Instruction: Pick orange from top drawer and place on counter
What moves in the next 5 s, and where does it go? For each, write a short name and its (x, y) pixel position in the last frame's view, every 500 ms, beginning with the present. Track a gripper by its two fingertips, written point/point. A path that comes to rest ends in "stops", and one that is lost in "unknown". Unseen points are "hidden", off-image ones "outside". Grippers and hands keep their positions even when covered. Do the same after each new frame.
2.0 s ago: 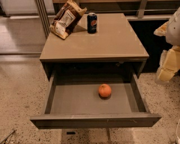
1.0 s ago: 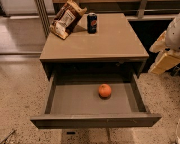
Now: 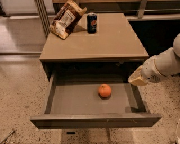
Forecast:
orange: (105, 91) (105, 91) (105, 91) (105, 91) (105, 91) (105, 91) (105, 91) (105, 91) (104, 91) (103, 92) (102, 93)
robot gripper: (129, 80)/(129, 82) (128, 81)/(128, 83) (125, 83)/(125, 86) (119, 85)/(120, 87) (117, 81)/(115, 95) (118, 76)/(112, 102) (114, 77)/(108, 102) (110, 79)/(104, 103) (107, 82)/(102, 103) (104, 84)/(100, 101) (102, 86)/(99, 100)

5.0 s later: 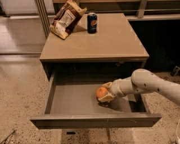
orange: (102, 93) (101, 90) (99, 78) (96, 61) (95, 54) (94, 52) (94, 46) (95, 40) (98, 39) (99, 40) (100, 41)
robot gripper: (102, 86)/(99, 100) (100, 83)/(97, 97) (98, 70)/(95, 85) (95, 53)/(92, 70) (94, 46)/(91, 63) (94, 44)/(90, 61) (94, 38)/(91, 54) (95, 32)/(91, 49) (97, 32)/(93, 46) (99, 34)/(94, 46) (99, 35)/(94, 47)

